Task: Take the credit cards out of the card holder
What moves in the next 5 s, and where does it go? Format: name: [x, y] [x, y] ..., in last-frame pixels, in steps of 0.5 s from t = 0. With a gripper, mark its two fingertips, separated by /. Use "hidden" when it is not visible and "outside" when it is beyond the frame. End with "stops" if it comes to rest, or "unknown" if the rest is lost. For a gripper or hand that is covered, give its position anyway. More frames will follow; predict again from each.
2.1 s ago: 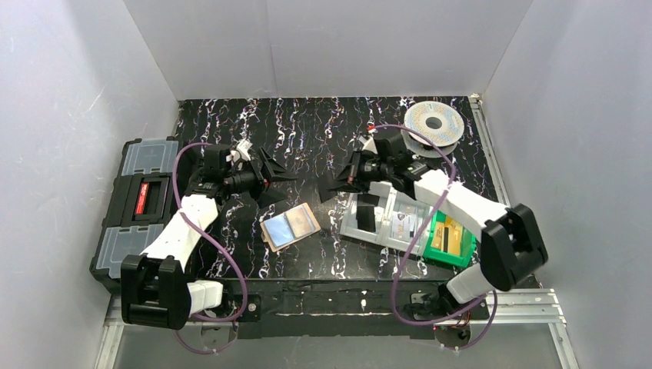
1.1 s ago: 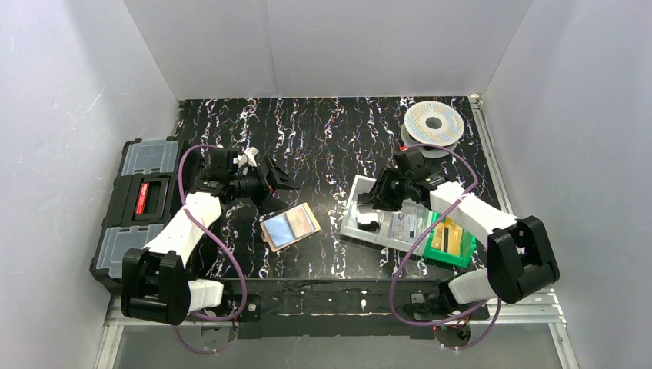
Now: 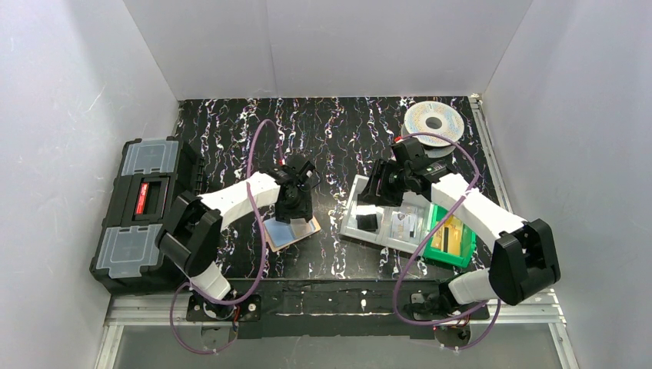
tan card holder with clear sleeves: [290, 227] [291, 227] [291, 227] [296, 230] [301, 233] stops
orange credit card: [302, 221] [302, 221] [302, 221] [307, 225] [314, 229] stops
left gripper: [309, 220]/[285, 222] [306, 224]/[289, 224] [301, 224]/[293, 225] [303, 226]/[298, 227] [309, 228]/[304, 230] [310, 229]/[305, 231] [310, 229]/[305, 231] [302, 226]/[296, 229] [286, 218]/[279, 223] [286, 216]/[278, 221] [292, 212]/[284, 218]
right gripper: [362, 196]/[378, 203] [357, 198]/[373, 204] [344, 198]/[363, 202] [331, 203]/[348, 206] [318, 211]/[332, 213] [313, 215]/[324, 216] [310, 219]/[317, 219] [303, 220]/[310, 221] [287, 223]/[296, 224] [287, 213]/[299, 216] [297, 182]/[311, 190]

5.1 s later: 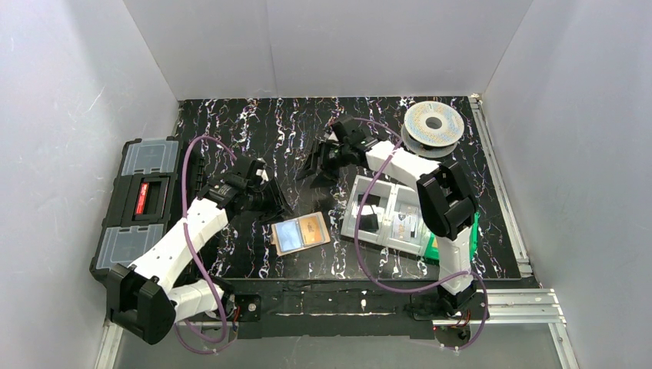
left gripper: [292, 211]/[284, 217] [298, 222]/[287, 228] [302, 227]/[293, 232] [305, 232]/[298, 236] [304, 232]/[298, 236] [302, 234]/[296, 238] [300, 237]/[294, 240] [296, 240]/[291, 242] [290, 239]/[285, 240] [292, 240]/[287, 241] [295, 241]/[290, 243]
right gripper: [298, 177]/[313, 187] [296, 207]/[312, 214] [307, 218]/[317, 222] [318, 229]/[323, 229] [316, 230]/[321, 230] [313, 230]/[319, 230] stops

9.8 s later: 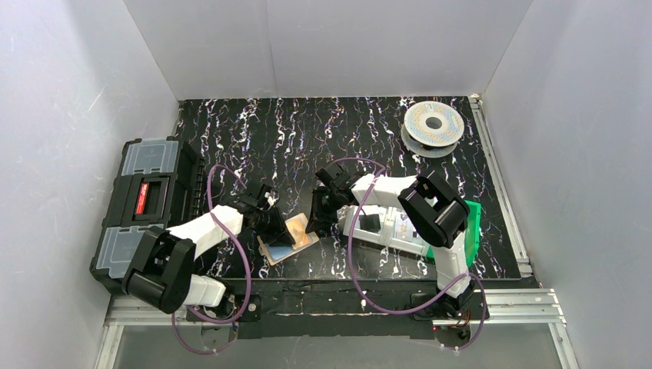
orange credit card: [298, 232] [298, 232] [298, 232] [298, 232] [297, 232] [296, 231] [296, 231] [295, 231] [295, 231] [290, 232] [276, 233]
left gripper: [294, 243]/[289, 245] [294, 243]/[289, 245] [294, 242]/[289, 244] [292, 241]/[287, 243] [290, 240]/[286, 243] [290, 238]/[286, 241] [291, 236]/[286, 239] [291, 240]/[287, 243] [290, 240]/[286, 243] [286, 241]/[282, 244] [275, 239]/[272, 242]

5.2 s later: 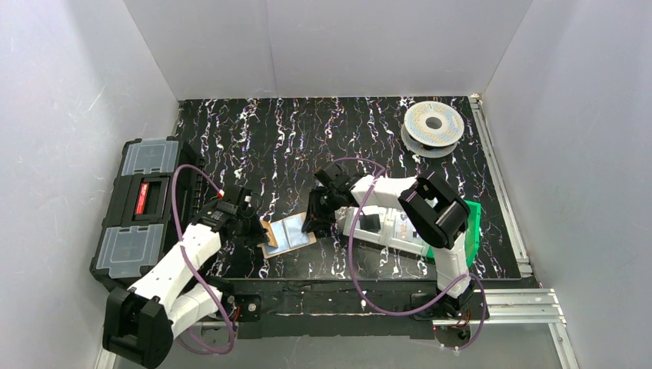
orange credit card: [268, 233] [277, 208] [302, 179] [313, 181] [362, 202] [411, 223] [450, 239] stops
left gripper: [269, 237]/[266, 241] [277, 214]/[274, 217] [298, 189]/[295, 192] [308, 190]/[305, 194] [311, 194]/[302, 201] [315, 198]/[299, 207] [318, 201]/[297, 213] [321, 204]/[297, 215] [321, 205]/[298, 216] [322, 206]/[299, 216] [320, 215]/[297, 220]
right gripper: [303, 230]/[308, 231] [301, 207]/[325, 212] [311, 188]/[325, 200] [313, 187]/[316, 191] [357, 199]/[361, 204] [401, 212]/[405, 217] [439, 222]/[444, 227] [452, 221]/[458, 225] [451, 219]/[457, 223] [443, 213]/[458, 217] [414, 203]/[433, 211]

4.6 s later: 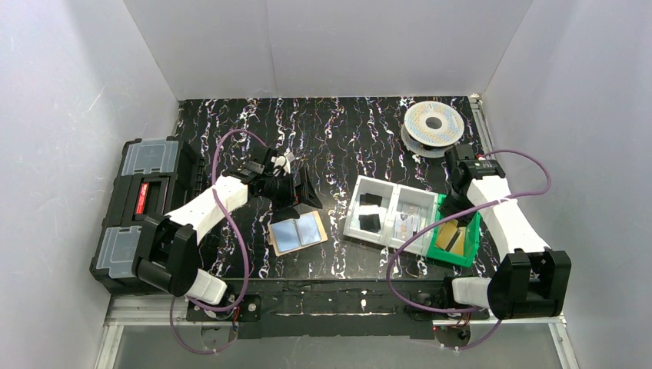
left gripper: [322, 206]/[300, 216] [319, 216]/[297, 220] [319, 226]/[295, 226] [316, 228]/[296, 227] [306, 228]/[300, 228] [305, 229]/[300, 229] [304, 228]/[299, 229] [303, 234]/[297, 236] stops
right gripper: [442, 212]/[458, 216] [409, 202]/[429, 211] [385, 192]/[407, 203] [376, 191]/[397, 200] [372, 192]/[395, 200] [353, 196]/[374, 203] [331, 206]/[351, 209] [313, 219]/[333, 220] [305, 226]/[324, 227] [305, 231]/[317, 233] [305, 232]/[311, 233]

